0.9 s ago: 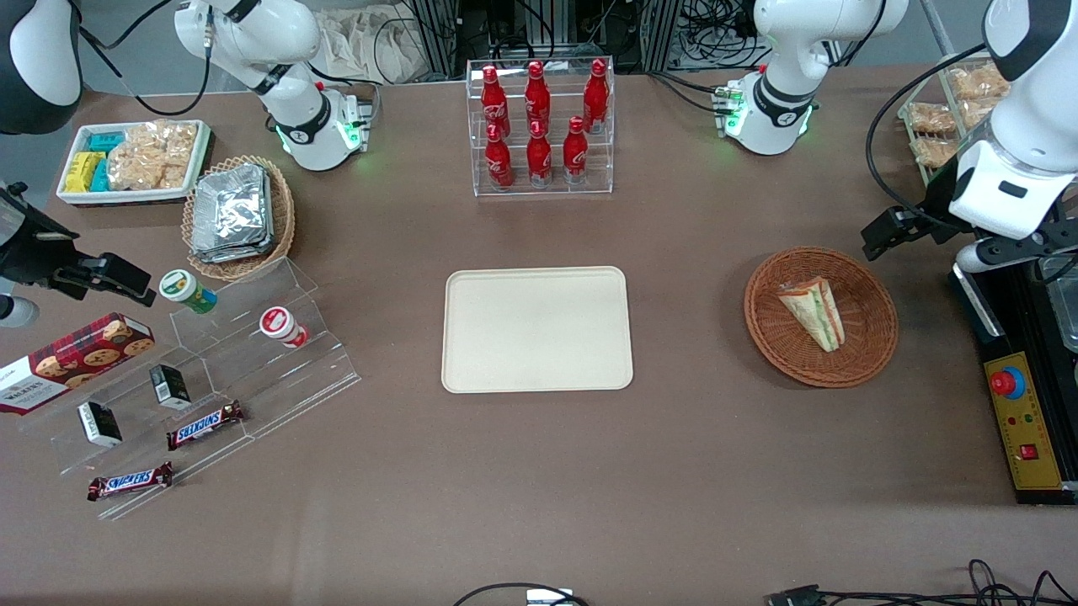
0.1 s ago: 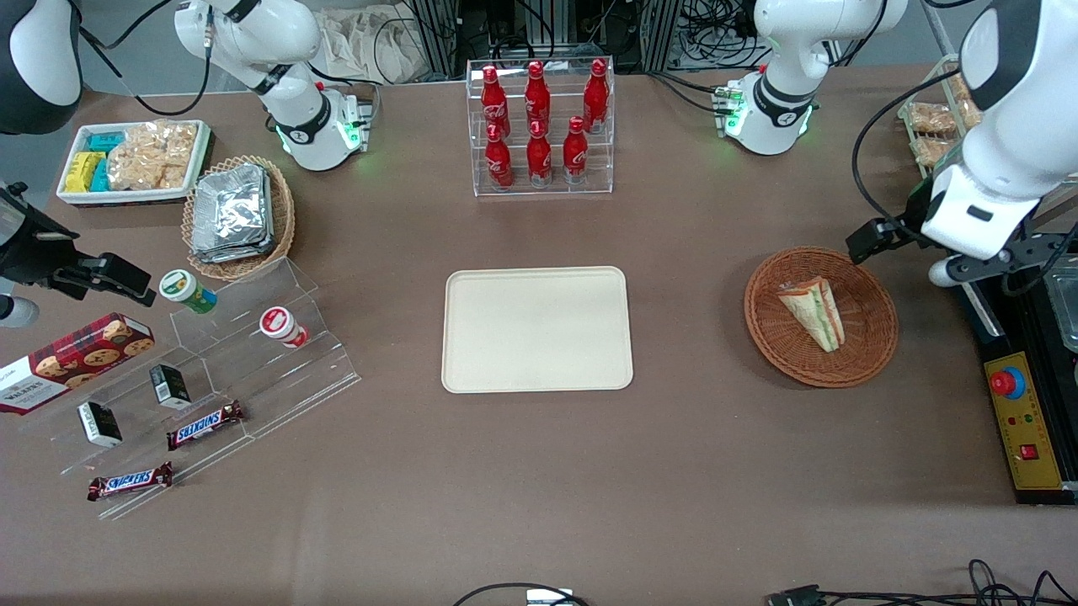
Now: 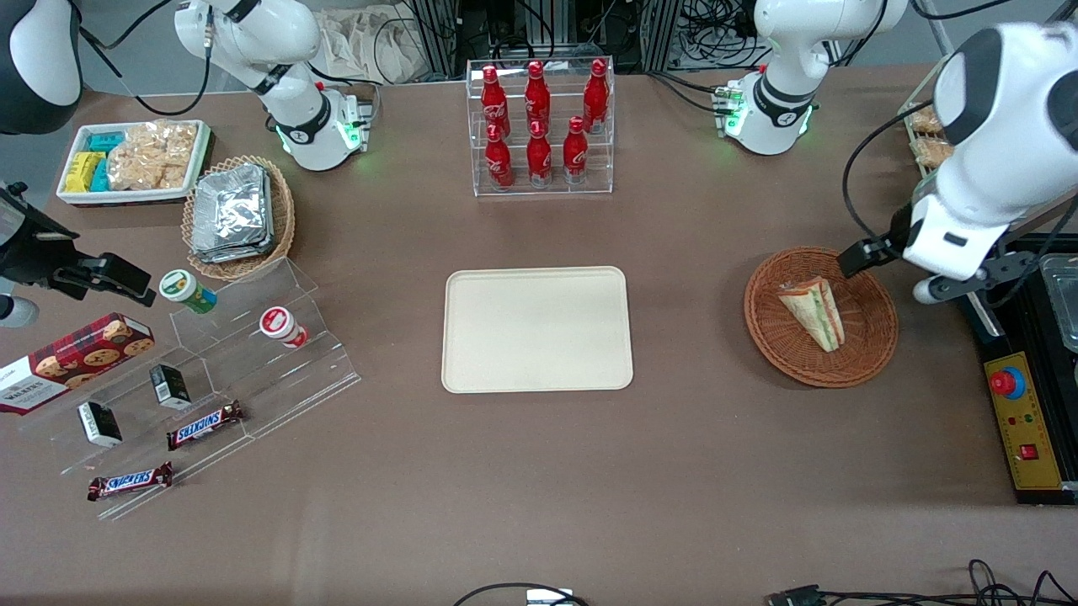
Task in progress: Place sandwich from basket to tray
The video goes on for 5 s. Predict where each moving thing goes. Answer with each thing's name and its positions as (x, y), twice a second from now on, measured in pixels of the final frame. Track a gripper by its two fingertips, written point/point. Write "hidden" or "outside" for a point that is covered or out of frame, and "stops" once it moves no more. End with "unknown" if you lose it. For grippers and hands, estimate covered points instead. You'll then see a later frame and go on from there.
wrapped triangular sandwich: (815, 313) (815, 313) (815, 313) (818, 315) (822, 316) (854, 302) (881, 275) (739, 281) (641, 313) (611, 337) (602, 336)
gripper: (848, 272)/(905, 254) (830, 299)/(873, 279) (805, 304)/(842, 285) (797, 302)/(831, 284) (807, 302)/(821, 295) (860, 283)/(869, 279) (886, 250)/(897, 246) (703, 237)/(714, 235) (605, 268)/(615, 267) (600, 308)/(608, 307) (589, 313)/(603, 311)

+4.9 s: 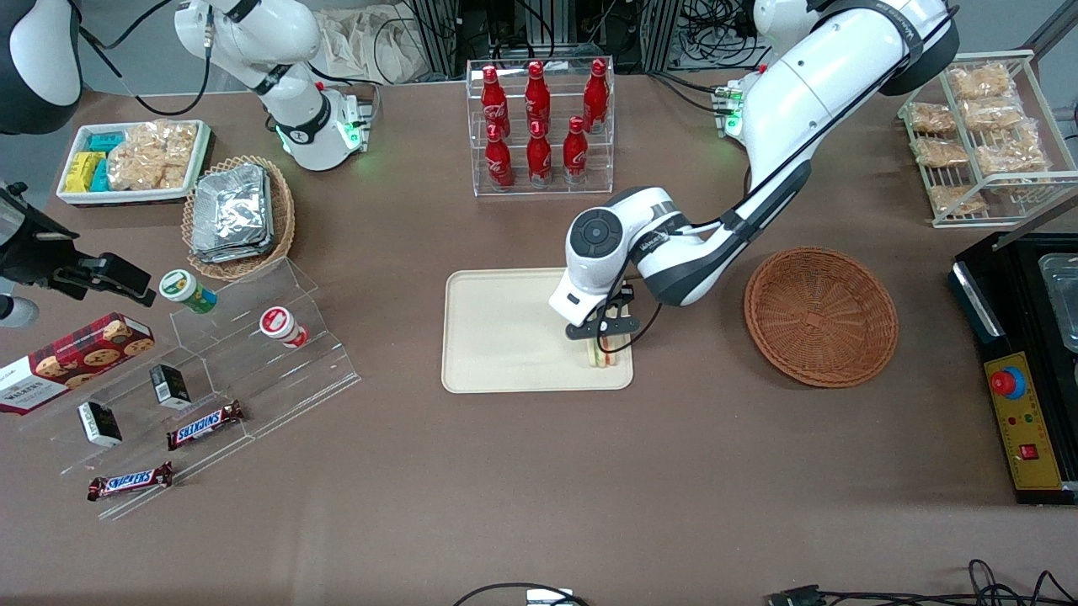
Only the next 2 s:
gripper: (591, 312)/(601, 311) (579, 316)/(618, 311) (614, 308)/(667, 289) (745, 315)/(805, 296) (873, 298)/(939, 282)

